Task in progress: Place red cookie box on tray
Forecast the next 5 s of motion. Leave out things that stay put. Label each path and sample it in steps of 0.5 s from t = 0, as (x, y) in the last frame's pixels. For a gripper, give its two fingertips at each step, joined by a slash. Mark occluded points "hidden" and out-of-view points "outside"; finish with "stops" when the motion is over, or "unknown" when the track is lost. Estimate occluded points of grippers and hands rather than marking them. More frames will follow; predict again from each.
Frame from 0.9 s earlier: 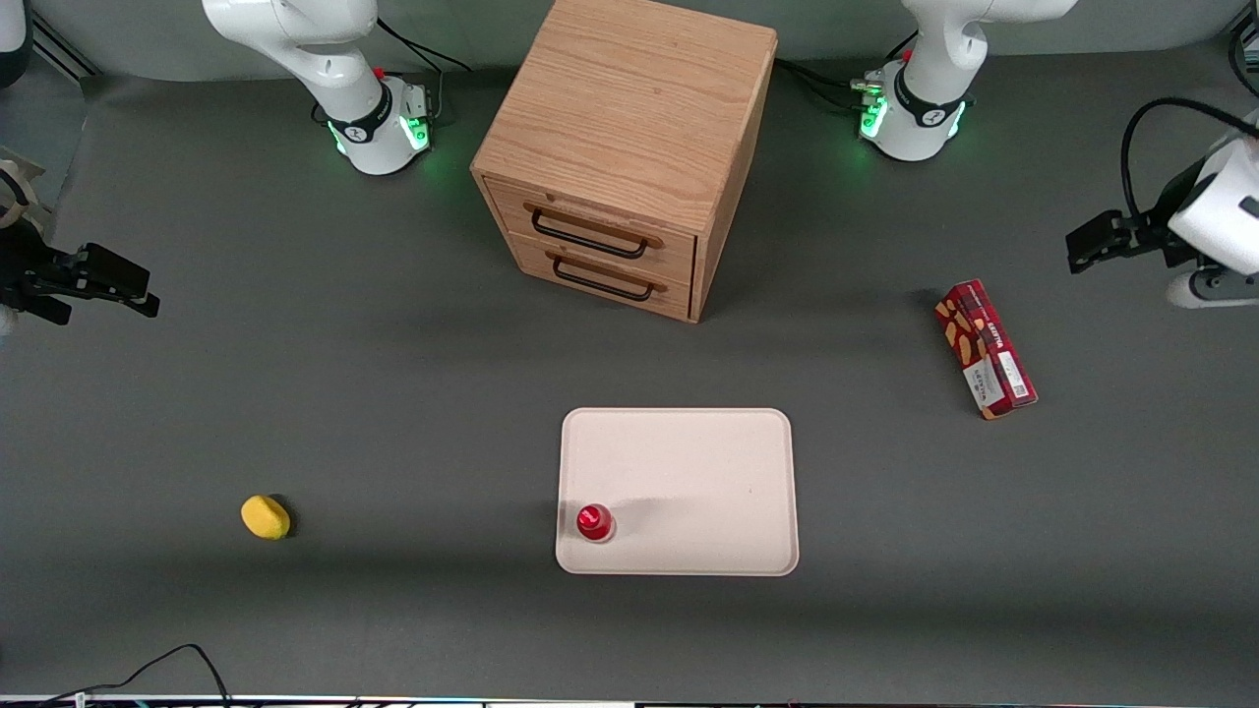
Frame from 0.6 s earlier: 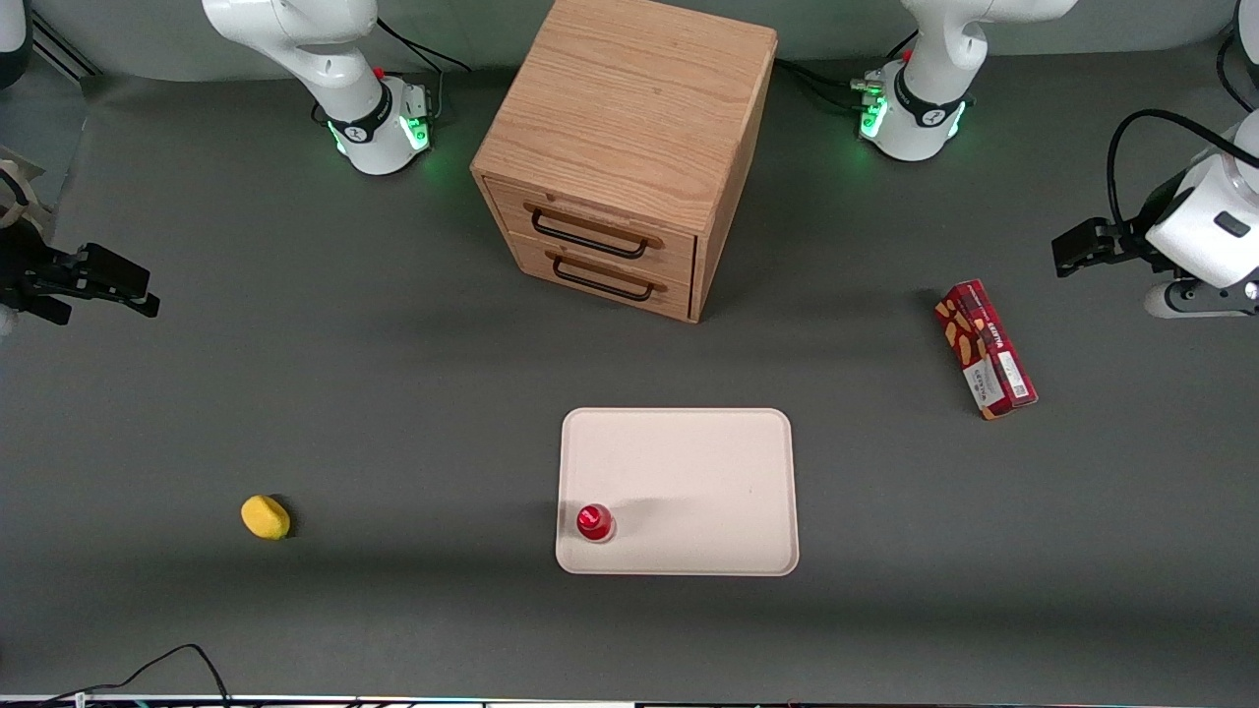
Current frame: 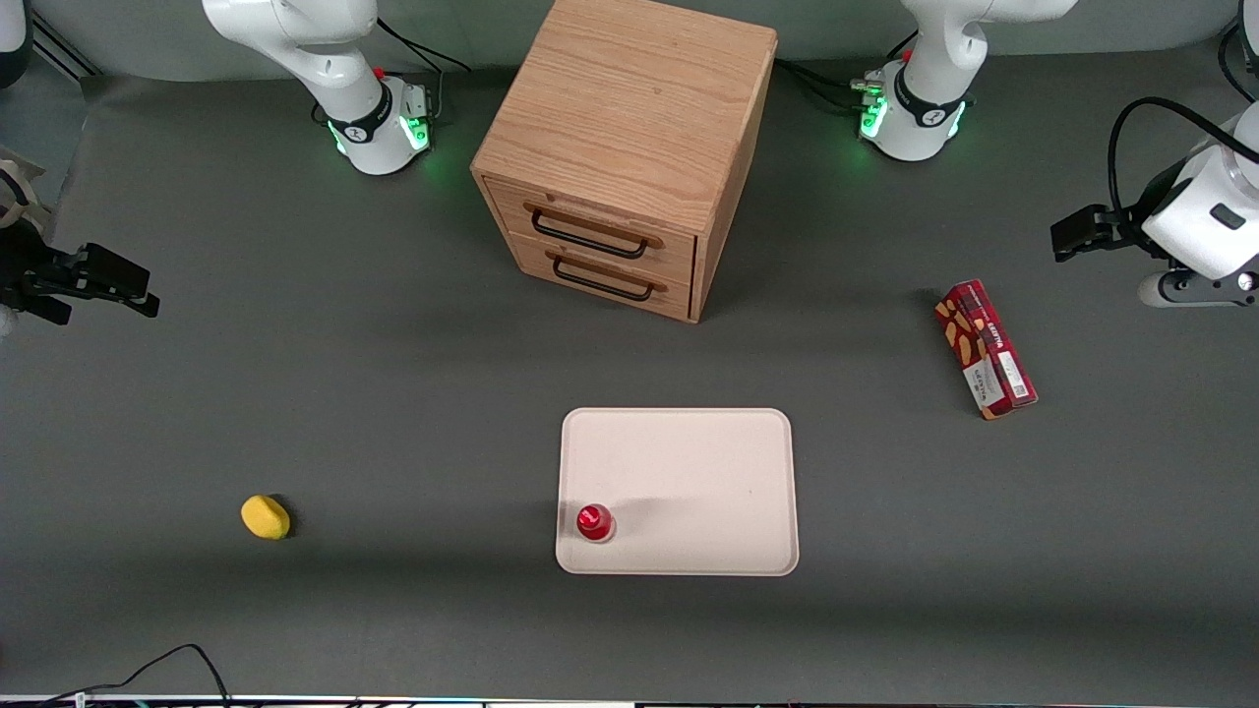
red cookie box: (986, 348) (986, 348) (986, 348) (985, 348) (983, 348) (987, 341) (1051, 283) (1036, 255) (939, 300) (851, 364) (763, 428)
gripper: (1060, 253)/(1149, 249) (1060, 282)/(1138, 277) (1010, 320)/(1072, 314) (977, 352)/(1031, 343) (974, 363)/(1014, 356) (985, 357)/(999, 354) (1061, 297)/(1080, 296) (1055, 271)/(1077, 270) (883, 299)/(904, 295) (766, 378)/(784, 372) (729, 447)/(745, 441)

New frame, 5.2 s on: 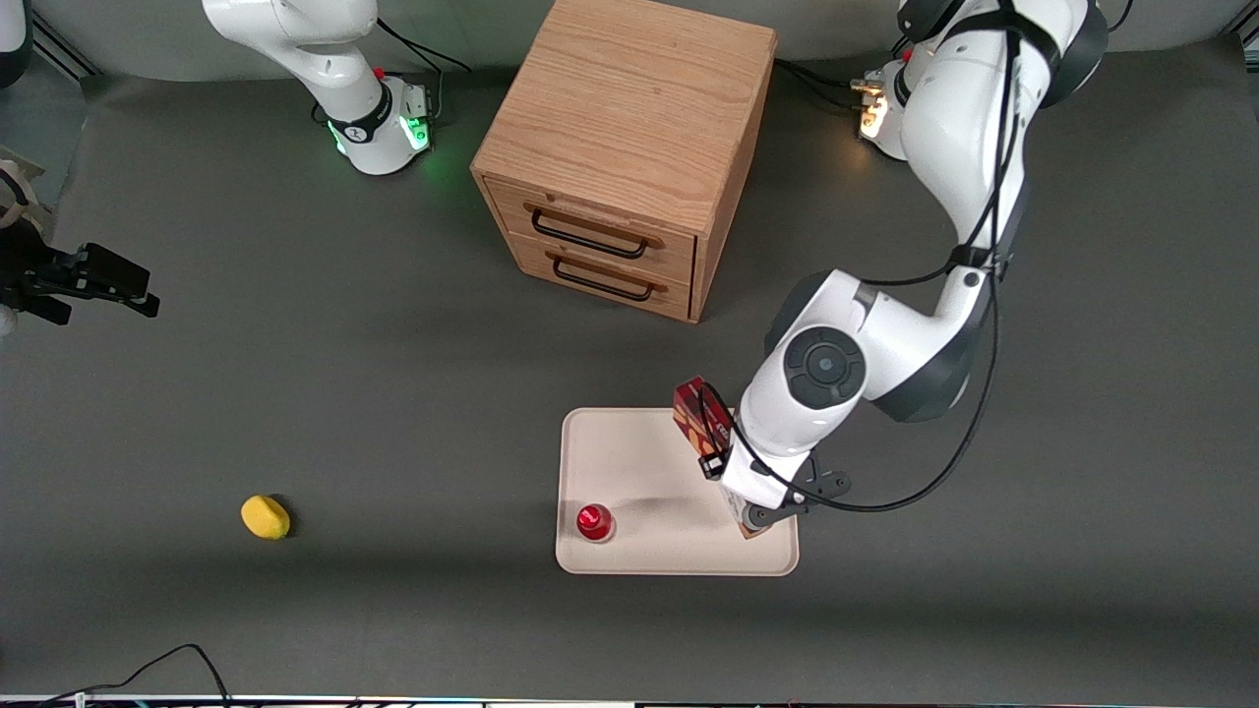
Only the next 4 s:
gripper: (728, 471)/(744, 465) (747, 481)/(762, 477) (747, 481)/(761, 477) (742, 487)/(757, 484) (735, 493)/(774, 484) (749, 483)/(806, 468) (786, 380)/(855, 367) (899, 276)/(982, 262) (1029, 215)/(1117, 212)

